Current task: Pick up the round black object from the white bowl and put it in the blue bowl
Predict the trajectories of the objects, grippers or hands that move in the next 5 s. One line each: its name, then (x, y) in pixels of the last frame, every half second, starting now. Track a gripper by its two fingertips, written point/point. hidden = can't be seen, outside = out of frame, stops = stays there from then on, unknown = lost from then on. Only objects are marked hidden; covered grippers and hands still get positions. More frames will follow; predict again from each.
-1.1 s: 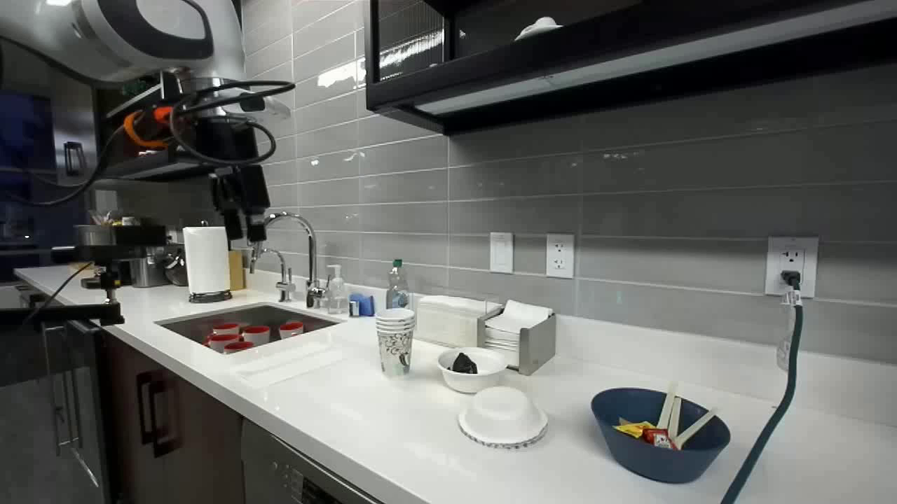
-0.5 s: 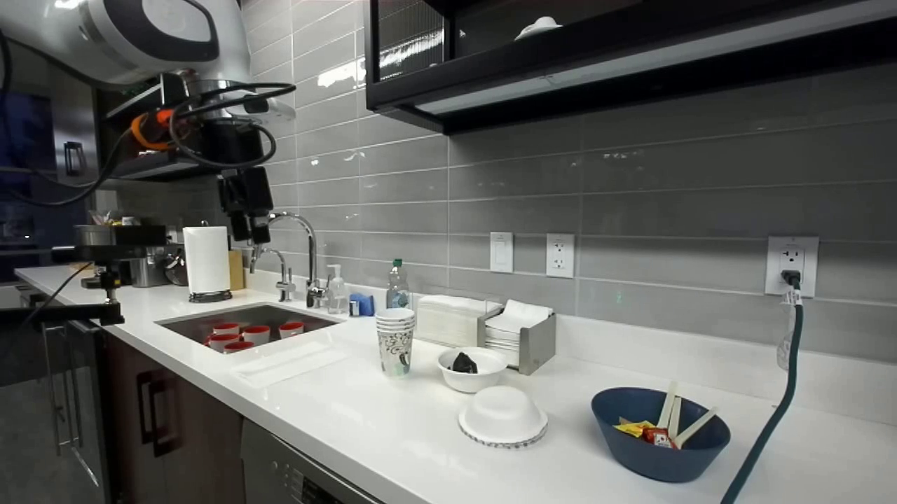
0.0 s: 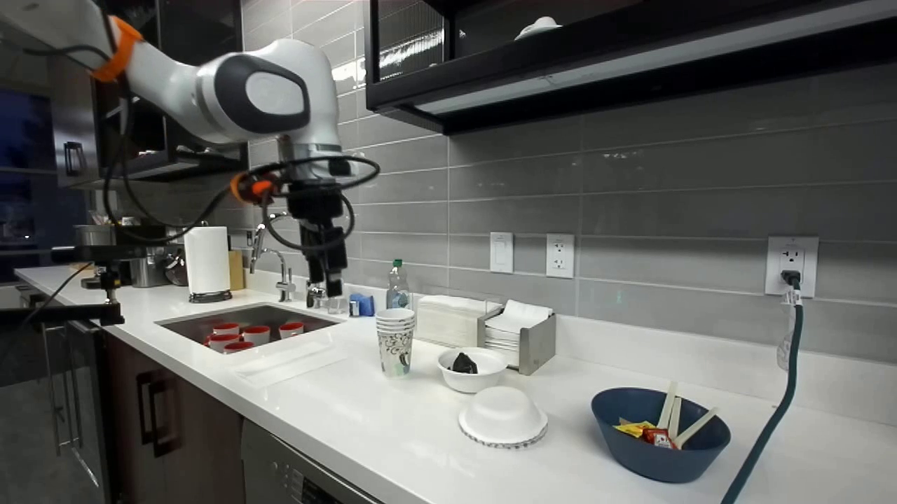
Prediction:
round black object: (464, 367) (464, 367) (464, 367) (464, 367) (464, 367) (464, 367) (465, 368) (466, 368) (468, 367) (503, 335) (547, 329)
gripper: (337, 295)/(321, 283) (384, 347)/(368, 329) (417, 340)/(398, 323) (458, 346)/(432, 337) (483, 347)/(451, 342) (483, 358)/(453, 351) (487, 358)/(457, 349) (481, 363)/(463, 358) (473, 361)/(471, 360) (497, 319)/(496, 319) (567, 320)/(565, 319)

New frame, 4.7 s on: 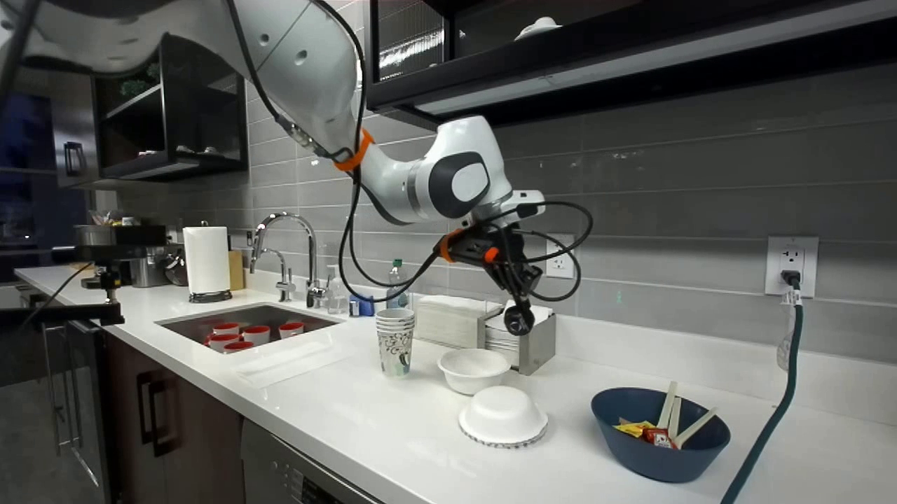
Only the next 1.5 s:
round black object: (519, 321) (562, 334) (618, 375) (643, 419)
gripper: (523, 310)/(521, 309) (565, 321)/(564, 320) (633, 360)/(631, 359) (653, 361)/(634, 351)

